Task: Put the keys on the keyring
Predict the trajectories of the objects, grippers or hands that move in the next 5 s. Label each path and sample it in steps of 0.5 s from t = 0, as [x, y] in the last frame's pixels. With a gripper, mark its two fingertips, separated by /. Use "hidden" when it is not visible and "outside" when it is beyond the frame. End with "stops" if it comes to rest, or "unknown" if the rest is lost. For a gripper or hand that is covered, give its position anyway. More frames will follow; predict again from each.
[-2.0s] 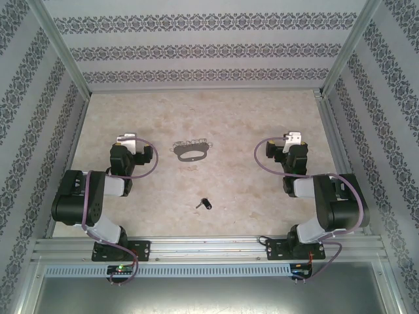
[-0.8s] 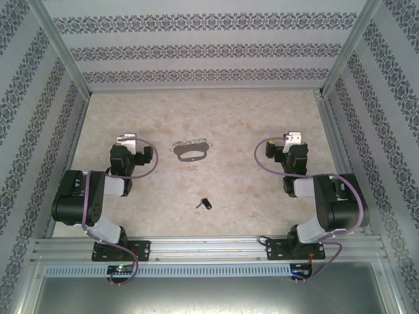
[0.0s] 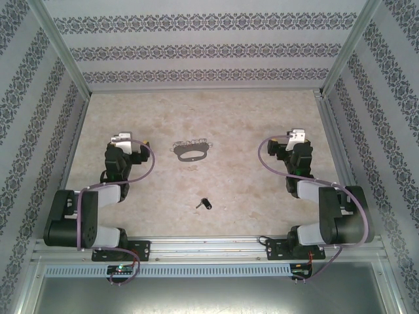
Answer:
robot's left gripper: [121, 141]/[144, 142] [120, 128]/[143, 126] [136, 132]/[159, 129] [146, 137]/[166, 134] [153, 142]/[173, 139] [156, 143]/[176, 140] stops
robot's right gripper: [275, 138]/[297, 139] [285, 125]/[307, 132] [255, 139]/[272, 142] [223, 140]/[236, 141] [208, 140]/[219, 142] [205, 143]/[214, 145] [203, 145]/[211, 146] [205, 149]/[213, 148] [201, 147]/[209, 143] [206, 149]/[212, 146] [206, 148]/[210, 146]

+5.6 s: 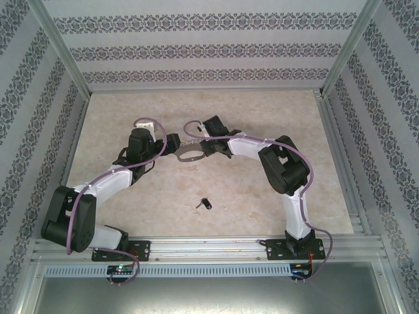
metal key holder with rings: [191, 150] [192, 150] [198, 150] [206, 151] [214, 151] [212, 150] [208, 148] [206, 147] stops
robot's left gripper: [157, 140]/[177, 137] [157, 139]/[177, 136] [158, 140]/[178, 136] [161, 140]/[180, 137] [168, 132]/[185, 130] [174, 130]/[189, 130] [190, 132]/[200, 133] [200, 130]/[205, 132] [200, 130]/[206, 132] [188, 125]/[203, 129] [175, 126]/[194, 130]
robot's right gripper: [207, 145]/[208, 145] [209, 144]/[209, 144] [212, 146]/[212, 146] [215, 148]/[215, 148] [218, 138]/[218, 138] [219, 138]/[219, 138] [217, 132]/[217, 132] [214, 130]/[214, 130] stops

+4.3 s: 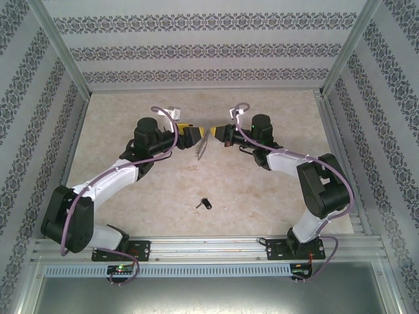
metal key holder with rings: [202, 145] [205, 144] [205, 145] [205, 147] [205, 148] [205, 149] [204, 150] [204, 150] [204, 152] [205, 152] [213, 149]
robot's left gripper: [193, 127]/[203, 129] [181, 124]/[199, 128] [174, 125]/[193, 129] [183, 127]/[196, 132] [193, 132]/[202, 136] [201, 131]/[207, 133] [207, 131]/[210, 134] [208, 132]/[211, 134] [210, 131]/[210, 132] [209, 132]/[210, 132] [210, 135]/[210, 135]

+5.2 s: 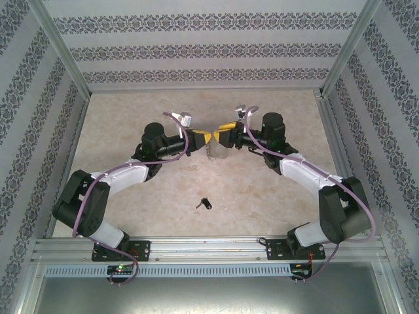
metal key holder with rings: [217, 148] [213, 153] [213, 155] [216, 153] [216, 152] [218, 148] [219, 144] [217, 138] [215, 132] [214, 128] [214, 127]
robot's left gripper: [210, 135]/[211, 135] [211, 137]/[211, 137] [212, 139]/[212, 139] [212, 138]/[212, 138] [210, 135]/[213, 138] [204, 128]/[210, 132] [203, 125]/[211, 130] [205, 112]/[213, 118] [209, 108]/[214, 112] [208, 106]/[213, 110] [205, 104]/[209, 107]
robot's right gripper: [215, 133]/[219, 129] [216, 136]/[221, 132] [214, 140]/[216, 136] [215, 139]/[215, 139] [216, 139]/[216, 139] [223, 132]/[223, 132] [231, 123]/[231, 123] [228, 113]/[228, 112] [228, 102]/[229, 102] [221, 106]/[221, 105] [219, 107]/[219, 107]

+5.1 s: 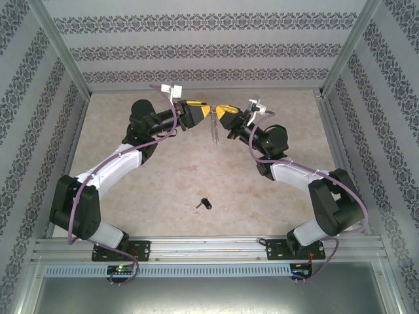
metal key holder with rings: [214, 126] [214, 129] [212, 129] [212, 129] [213, 130] [213, 129] [213, 128] [211, 128] [205, 128] [192, 128] [190, 127]
robot's left gripper: [206, 104]/[209, 107] [209, 107]/[211, 110] [210, 108]/[211, 110] [210, 109]/[211, 110] [212, 110]/[212, 110] [210, 112]/[210, 112] [210, 110]/[210, 110] [207, 105]/[207, 105] [201, 111]/[201, 111] [192, 110]/[192, 110] [190, 112]/[190, 112]
robot's right gripper: [218, 107]/[218, 107] [217, 108]/[217, 108] [217, 108]/[217, 108] [216, 109]/[216, 109] [216, 109]/[217, 108] [248, 101]/[252, 99] [248, 121]/[254, 121] [237, 140]/[244, 140] [217, 181]/[225, 179] [210, 197]/[218, 194] [207, 196]/[216, 194]

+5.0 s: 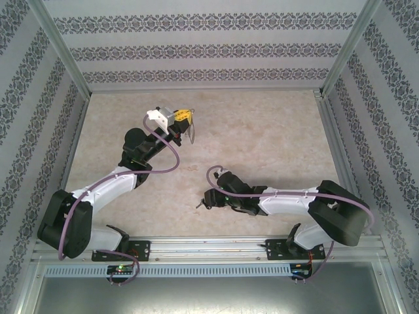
key with black tag: [205, 203] [205, 203] [205, 203] [205, 203] [206, 199] [208, 196] stops
robot's right gripper: [207, 196]/[216, 194] [205, 195]/[213, 193] [205, 197]/[213, 190] [204, 202]/[210, 195] [206, 196]/[207, 195] [213, 192]/[213, 191] [211, 194]/[217, 190] [213, 196]/[217, 192] stops

